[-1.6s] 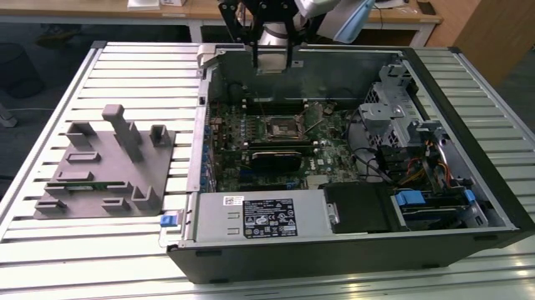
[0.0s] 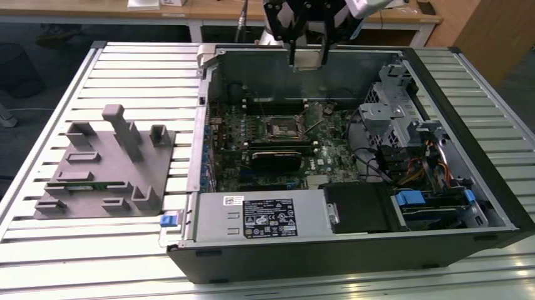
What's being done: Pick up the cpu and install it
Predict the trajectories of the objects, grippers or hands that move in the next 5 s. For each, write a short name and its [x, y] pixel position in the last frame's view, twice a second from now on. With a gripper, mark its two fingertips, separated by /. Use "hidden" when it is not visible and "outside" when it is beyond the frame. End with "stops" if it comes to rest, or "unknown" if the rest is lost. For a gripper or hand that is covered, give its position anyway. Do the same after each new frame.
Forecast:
silver square CPU: [308, 60] [314, 60] [318, 60] stops
gripper: [320, 65]/[293, 66] [327, 66]/[300, 66] [329, 66]/[303, 65] [330, 66]/[303, 65] [330, 66]/[304, 65] [331, 67]/[304, 65] stops

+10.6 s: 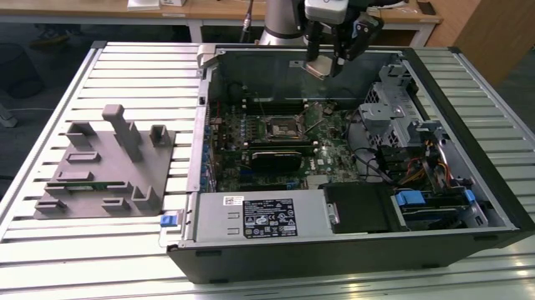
silver square CPU: [319, 67] [319, 68] [318, 69] [318, 69] [317, 71] [316, 72] [316, 74] [315, 75] stops
gripper: [333, 78]/[313, 65] [332, 79]/[313, 66] [331, 79]/[312, 66] [330, 80]/[311, 67] [330, 81]/[311, 68] [329, 82]/[310, 69] [328, 84]/[310, 71] [327, 87]/[311, 72] [326, 89]/[312, 74] [325, 91]/[312, 75] [322, 92]/[310, 76]

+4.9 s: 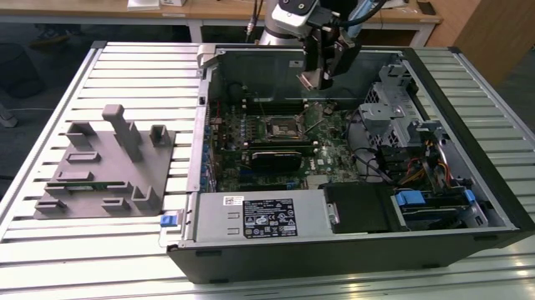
silver square CPU: [313, 78] [312, 80] [310, 81] [309, 83] [308, 84] [306, 86] [305, 88] [304, 89] [303, 90] stops
gripper: [323, 91]/[311, 76] [319, 92]/[308, 76] [317, 94]/[307, 78] [316, 95]/[308, 79] [314, 97]/[307, 81] [314, 99]/[307, 82] [312, 100]/[305, 84] [311, 102]/[304, 85] [310, 102]/[303, 86] stops

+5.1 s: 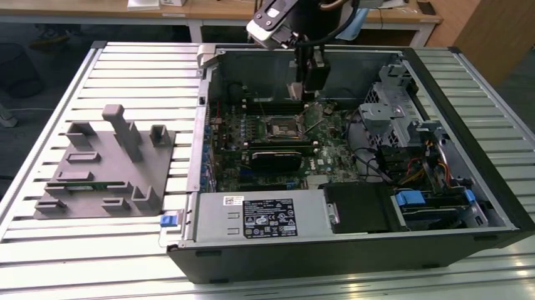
silver square CPU: [300, 92] [299, 93] [298, 94] [297, 96] [295, 99] [294, 100] [293, 102] [293, 103] stops
gripper: [306, 104]/[302, 88] [304, 104]/[300, 87] [303, 106]/[299, 90] [302, 108]/[298, 91] [301, 111]/[297, 94] [300, 112]/[296, 96] [299, 114]/[296, 97] [299, 115]/[295, 99] stops

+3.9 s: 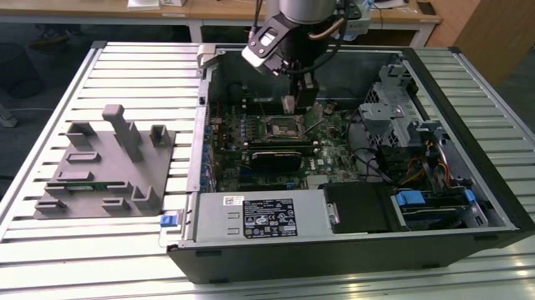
silver square CPU: [293, 104] [292, 105] [292, 106] [291, 107] [291, 109] [290, 110] [290, 111] [289, 112] stops
gripper: [299, 116]/[295, 100] [298, 117]/[295, 101] [298, 119]/[294, 102] [298, 120]/[294, 104] [297, 121]/[294, 105] [296, 122]/[293, 106] [296, 123]/[292, 107] [295, 124]/[292, 108] stops

